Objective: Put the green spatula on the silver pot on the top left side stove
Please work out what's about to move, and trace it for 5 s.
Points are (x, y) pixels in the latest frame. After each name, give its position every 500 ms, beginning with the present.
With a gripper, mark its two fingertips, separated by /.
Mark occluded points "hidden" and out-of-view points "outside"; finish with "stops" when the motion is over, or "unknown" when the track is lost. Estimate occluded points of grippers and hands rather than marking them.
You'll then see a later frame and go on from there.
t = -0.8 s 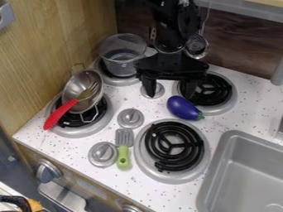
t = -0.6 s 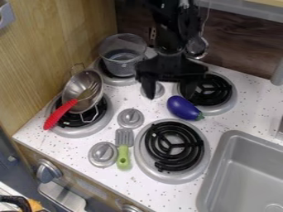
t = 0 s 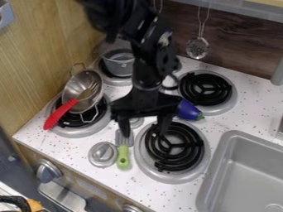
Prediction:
green-handled toy spatula: (124, 148) (124, 148) (124, 148) (124, 148) (122, 148) (120, 147) (120, 146) (122, 145) (130, 138) (142, 128) (152, 111)
black robot gripper: (126, 137)/(162, 135) (116, 155)/(149, 146) (113, 162)/(145, 151) (111, 170)/(140, 156) (107, 175)/(136, 161) (104, 177)/(132, 164) (104, 175)/(132, 162) (113, 172)/(133, 163) (125, 162)/(142, 156) (137, 150)/(154, 147) (143, 136)/(161, 133)

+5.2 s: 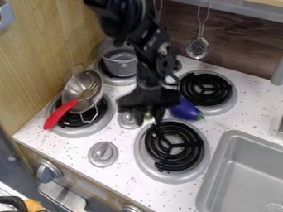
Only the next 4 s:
green-handled toy spatula: (149, 101) (142, 58) (128, 43) (121, 41) (120, 40) (121, 54) (121, 60) (122, 61) (122, 63)
black robot gripper: (140, 125)/(158, 123) (134, 79)/(151, 77) (122, 60)/(138, 58) (113, 57)/(130, 56) (112, 56)/(130, 55) (105, 56)/(136, 57) (106, 63)/(140, 63) (109, 72)/(142, 70) (113, 80)/(145, 77)

